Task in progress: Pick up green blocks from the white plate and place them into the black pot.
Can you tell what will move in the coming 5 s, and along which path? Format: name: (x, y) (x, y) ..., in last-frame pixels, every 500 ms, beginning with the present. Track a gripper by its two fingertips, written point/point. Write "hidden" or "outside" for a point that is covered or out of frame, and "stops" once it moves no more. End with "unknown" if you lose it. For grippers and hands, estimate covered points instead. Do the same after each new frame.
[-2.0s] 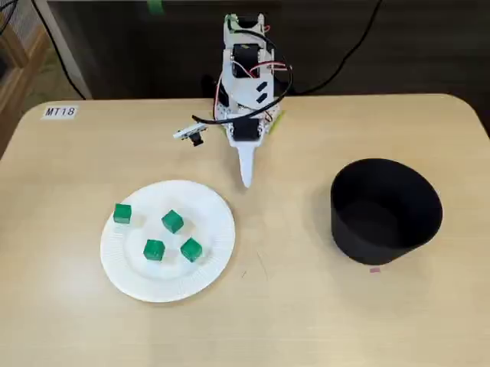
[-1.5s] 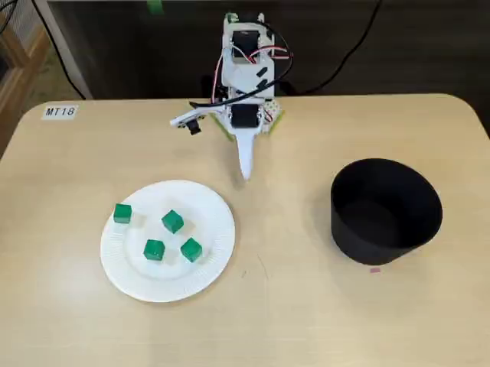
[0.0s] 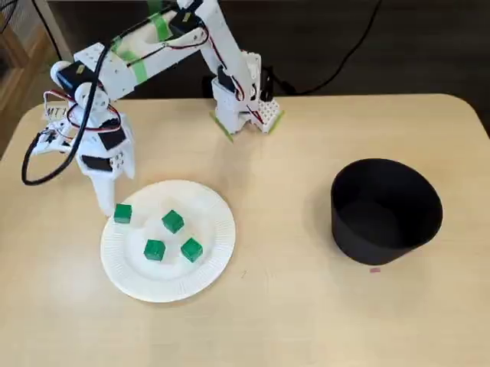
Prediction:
green block: (122, 213) (123, 214) (123, 214) (139, 212) (217, 201) (295, 189) (363, 182) (384, 197) (374, 224) (369, 223) (369, 223)
gripper: (131, 178)/(114, 215) (130, 189)/(119, 226) (128, 197)/(117, 232) (132, 208)/(127, 223) (131, 215)/(127, 225) (211, 184)/(207, 191) (368, 185)/(377, 189) (390, 193)/(413, 198) (359, 198)/(364, 200) (250, 201)/(250, 201) (214, 205)/(207, 211)

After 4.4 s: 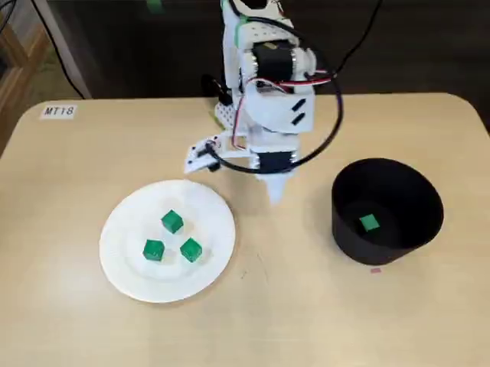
green block: (369, 223) (369, 223) (369, 223) (369, 223) (369, 223) (369, 223) (369, 223) (369, 223) (368, 222) (357, 212) (357, 212)
green block: (191, 249) (191, 249) (191, 249) (191, 249) (193, 249) (215, 238) (265, 210) (367, 180) (384, 221) (390, 232) (388, 234)
gripper: (270, 202)/(270, 202) (220, 202)/(220, 202) (215, 212)/(189, 240) (209, 221)/(181, 253) (206, 236)/(188, 256) (191, 248)/(183, 257) (235, 225)/(231, 228) (386, 178)/(395, 177) (389, 180)/(415, 178) (342, 194)/(342, 194) (212, 201)/(212, 201)

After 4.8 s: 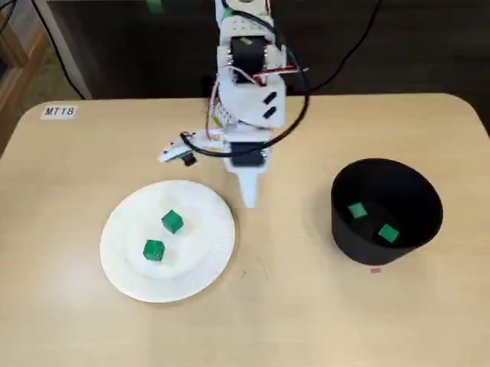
green block: (172, 222) (172, 222) (172, 222) (172, 222) (171, 224) (164, 227) (213, 205) (387, 167) (391, 191) (380, 233) (378, 241)
gripper: (250, 207)/(250, 207) (187, 198)/(187, 198) (183, 200)/(156, 221) (182, 207)/(160, 227) (182, 219)/(162, 238) (174, 232)/(166, 239) (224, 215)/(219, 221) (407, 164)/(415, 163) (398, 173)/(431, 168) (333, 197)/(334, 197) (181, 225)/(181, 225)

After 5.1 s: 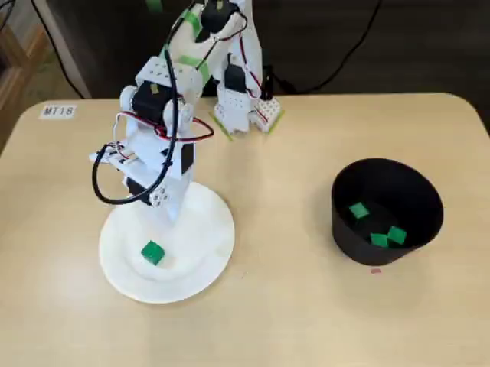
green block: (154, 252) (154, 252) (154, 252) (160, 253) (170, 255) (285, 213) (393, 178) (365, 217) (359, 225) stops
gripper: (170, 225)/(170, 225) (161, 228)/(132, 253) (164, 236)/(140, 262) (160, 248)/(151, 257) (145, 271)/(138, 281) (364, 146)/(375, 145) (397, 175)/(406, 175) (367, 189)/(406, 192) (280, 196)/(280, 196) (249, 166)/(249, 166) (258, 171)/(258, 171)

